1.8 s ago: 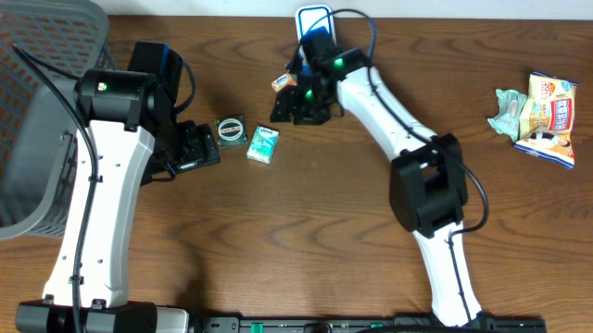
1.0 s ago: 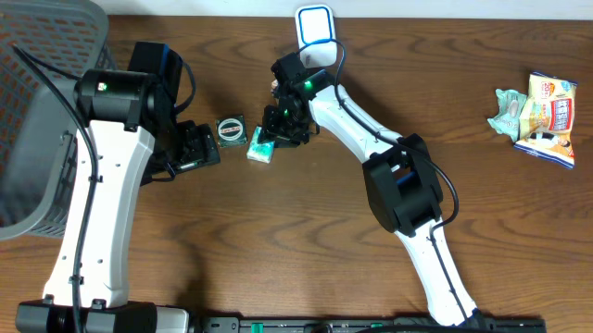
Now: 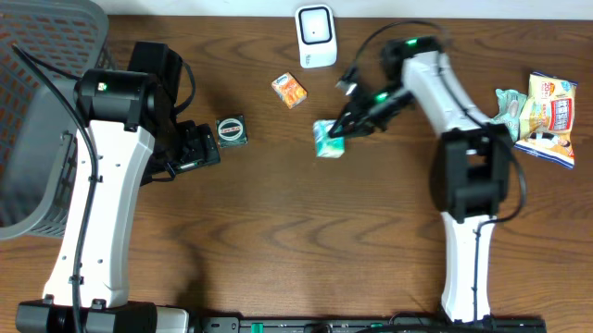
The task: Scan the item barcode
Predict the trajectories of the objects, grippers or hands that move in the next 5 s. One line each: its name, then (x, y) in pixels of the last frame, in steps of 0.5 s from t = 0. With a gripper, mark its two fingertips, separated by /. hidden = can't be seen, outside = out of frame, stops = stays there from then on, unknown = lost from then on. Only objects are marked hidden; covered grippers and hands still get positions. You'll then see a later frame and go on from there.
teal tissue pack: (329, 139) (347, 123) (356, 106) (355, 107) (353, 107) (348, 110) (345, 111) (338, 112) stops
robot's right gripper: (332, 136)/(332, 136) (350, 120)/(350, 120) (358, 104)/(358, 104) (363, 100)/(363, 100) (358, 102)/(358, 102) (350, 105)/(350, 105) (349, 105)/(349, 105) (341, 107)/(341, 107) stops

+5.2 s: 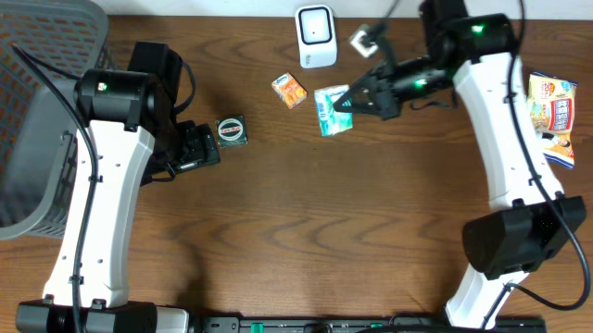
teal tissue pack: (334, 110) (332, 99) (327, 66) (316, 32) hidden hidden (515, 80) (525, 94) (540, 117) hidden hidden
robot's right gripper: (335, 106)/(335, 106) (334, 102)/(334, 102) (332, 53)/(332, 53) (328, 13)/(328, 13) (323, 15)/(323, 15) (336, 20)/(336, 20) (478, 35)/(478, 35) (555, 97)/(560, 98) (514, 84)/(559, 96) (417, 6)/(447, 13) (295, 59)/(318, 53)

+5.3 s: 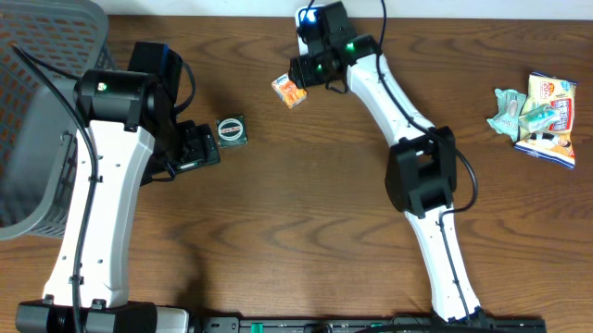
orange tissue pack: (289, 90) (304, 110) (311, 121) (311, 121) (309, 117) (304, 103) (302, 104) (311, 113) hidden hidden hidden
robot's right gripper: (291, 78)/(311, 74) (308, 107)/(309, 107) (318, 123)/(341, 119) (307, 121)/(327, 118) (315, 125)/(315, 125) (307, 109)/(307, 109) (305, 109)/(305, 109) (317, 117)/(317, 117) (317, 113)/(317, 113) (327, 51)/(327, 51) (322, 6)/(322, 6)

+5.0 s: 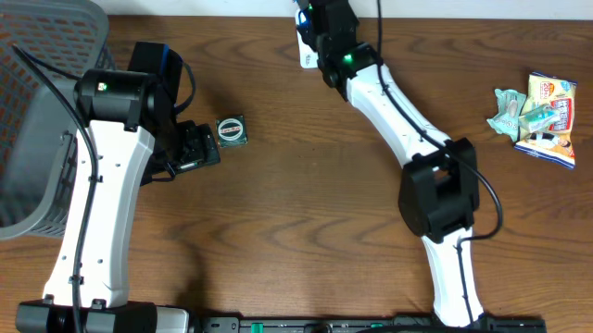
small dark green box with round logo: (231, 130) (231, 130) (231, 130) (231, 130) (231, 130) (231, 130) (231, 130) (231, 130) hidden hidden (253, 129)
robot's right gripper: (322, 4)/(322, 4) (323, 21)/(323, 21) (379, 21)/(379, 21) (514, 69)/(517, 69) (533, 78)/(540, 79) (493, 75)/(513, 79) (356, 64)/(390, 61) (234, 100)/(270, 84) (208, 135)/(245, 120) (230, 143)/(252, 135) (282, 152)/(305, 139)

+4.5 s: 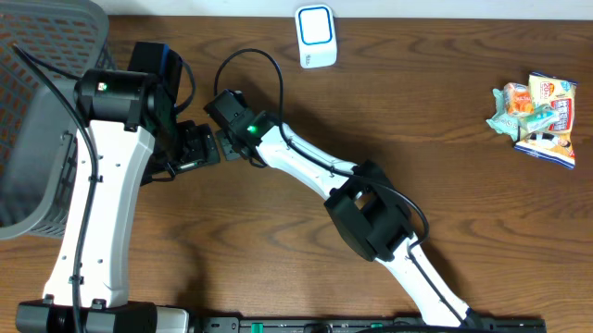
small dark green box with round logo: hidden (253, 129) (254, 129) (254, 129) (254, 129) (254, 129) hidden (276, 139) (303, 146) (321, 148) (322, 148)
robot's right gripper: (230, 143)/(252, 135) (282, 152)/(305, 139) (255, 104)/(290, 95) (231, 105)/(272, 104) (235, 116)/(275, 122) (244, 122)/(275, 132) (266, 137)/(296, 143) (269, 139)/(293, 133) (290, 151)/(308, 137) (311, 152)/(325, 130) (306, 156)/(326, 124)

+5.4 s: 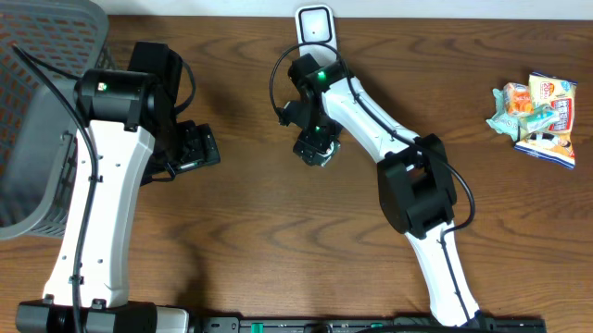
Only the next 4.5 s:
small dark green box with round logo: (322, 148) (323, 149) (324, 150) (323, 135) (320, 117) (319, 103) (318, 92) (319, 82) (318, 83) (314, 102)
robot's right gripper: (309, 163)/(327, 135) (306, 155)/(323, 133) (310, 156)/(324, 140) (304, 157)/(319, 146) (316, 104)/(323, 110) (316, 88)/(317, 97) (316, 82)/(316, 81) (317, 70)/(317, 64) (317, 71)/(317, 64) (306, 90)/(313, 84)

